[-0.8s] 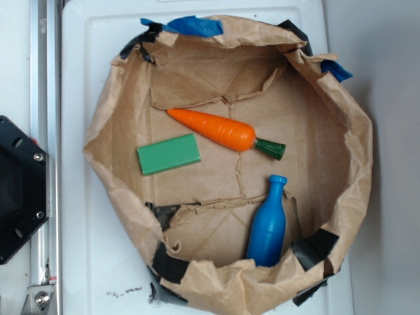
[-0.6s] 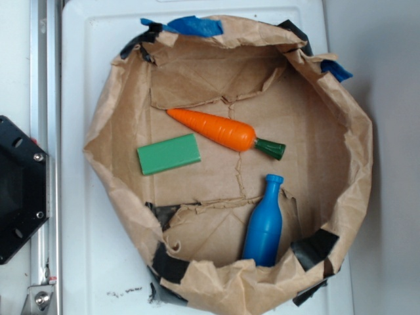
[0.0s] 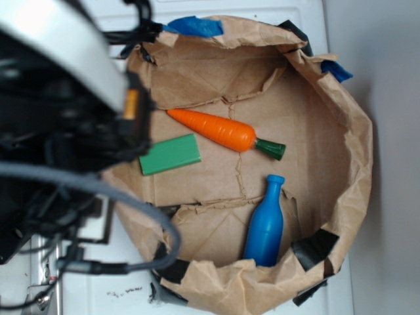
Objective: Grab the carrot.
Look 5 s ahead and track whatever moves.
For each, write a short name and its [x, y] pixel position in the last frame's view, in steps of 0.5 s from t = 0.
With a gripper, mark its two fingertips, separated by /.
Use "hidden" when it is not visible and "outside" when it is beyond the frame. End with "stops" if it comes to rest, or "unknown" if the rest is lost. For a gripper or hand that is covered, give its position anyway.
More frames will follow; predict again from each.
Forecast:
robot's right gripper: [115, 103]/[106, 196] [175, 99]/[152, 175] [190, 85]/[173, 146] [152, 90]/[132, 148] [153, 90]/[133, 148] [172, 98]/[156, 159] [178, 97]/[164, 159] [193, 107]/[180, 167] [214, 108]/[202, 169] [235, 109]/[220, 167] [243, 92]/[228, 143]

